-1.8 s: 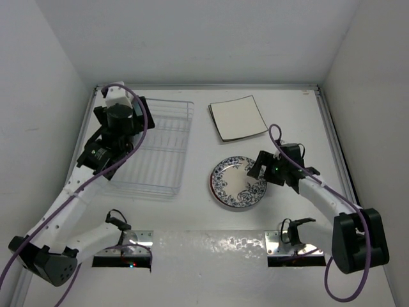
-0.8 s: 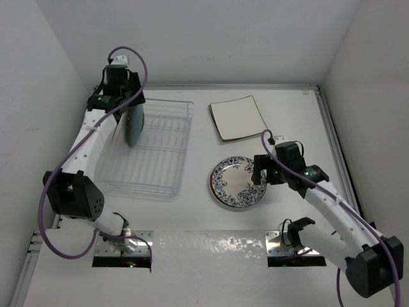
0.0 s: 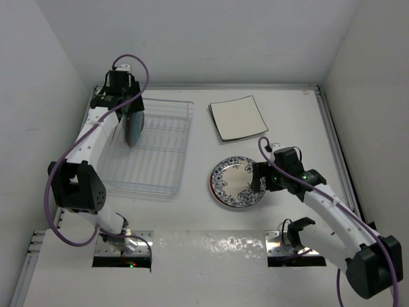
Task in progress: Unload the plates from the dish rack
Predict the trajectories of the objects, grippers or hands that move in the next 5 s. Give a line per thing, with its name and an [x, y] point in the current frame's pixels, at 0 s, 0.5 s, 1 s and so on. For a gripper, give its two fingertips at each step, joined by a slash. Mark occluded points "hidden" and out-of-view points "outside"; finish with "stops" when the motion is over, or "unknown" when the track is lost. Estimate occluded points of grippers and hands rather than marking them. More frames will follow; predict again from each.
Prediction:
dark teal round plate: [134, 121] [134, 121] [136, 120] [138, 109] hidden [218, 141] [221, 146] [237, 153] [247, 169] [243, 181] [239, 181]
robot's left gripper: [129, 107]/[138, 105] [133, 110]/[136, 109] [138, 108]/[138, 108] [140, 92]/[140, 92] [189, 90]/[189, 90] [216, 137]/[216, 137] [232, 166]/[232, 166] [232, 166]/[234, 180] [200, 181]/[207, 201] [145, 139]/[174, 143] [139, 129]/[167, 127]
robot's right gripper: [252, 186]/[272, 183] [250, 188]/[270, 186] [250, 188]/[269, 185] [248, 187]/[267, 185] [250, 147]/[272, 147] [261, 106]/[276, 115] [236, 138]/[249, 143] [249, 151]/[249, 151] [266, 165]/[267, 165] [258, 179]/[259, 180] [250, 176]/[269, 177]

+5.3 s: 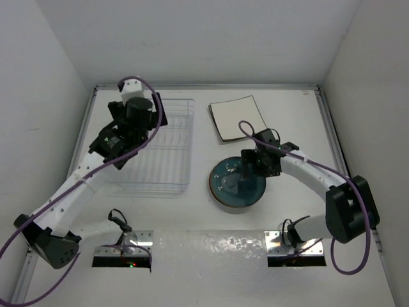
red plate with teal flower: hidden hidden [132, 120] [123, 95] [188, 128] [212, 145] [217, 159] [241, 161] [254, 165] [243, 178] [237, 180]
white wire dish rack: [154, 145] [155, 145] [157, 145] [161, 144] stops
robot's left gripper: [130, 116]/[156, 110] [116, 110]/[136, 102] [133, 116]/[134, 115] [124, 93]/[125, 93] [226, 131]/[226, 131] [213, 165]/[213, 165] [217, 178]/[217, 178] [219, 170]/[223, 190] [160, 133]/[185, 156] [90, 115]/[123, 120] [147, 97]/[179, 103]
robot's right gripper: [245, 176]/[265, 175] [253, 163]/[275, 163] [248, 177]/[269, 175] [249, 175]/[270, 173] [263, 143]/[287, 146] [243, 136]/[264, 135] [237, 146]/[245, 146] [251, 153]/[251, 153] [274, 167]/[274, 167] [261, 173]/[261, 173] [253, 174]/[255, 175]

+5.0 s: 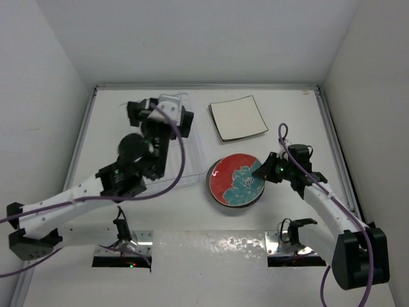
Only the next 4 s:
robot's left gripper: [145, 99]/[178, 104] [127, 89]/[154, 89] [119, 92]/[144, 89] [122, 93]/[147, 91] [124, 94]/[149, 92] [125, 94]/[150, 93] [119, 102]/[144, 97] [96, 129]/[121, 118] [91, 150]/[115, 139]
robot's right gripper: [253, 174]/[254, 174] [250, 178]/[259, 180] [242, 175]/[262, 177] [249, 176]/[270, 177] [249, 180]/[270, 180] [241, 181]/[262, 181] [262, 156]/[287, 155] [293, 157]/[322, 157] [295, 163]/[324, 163]

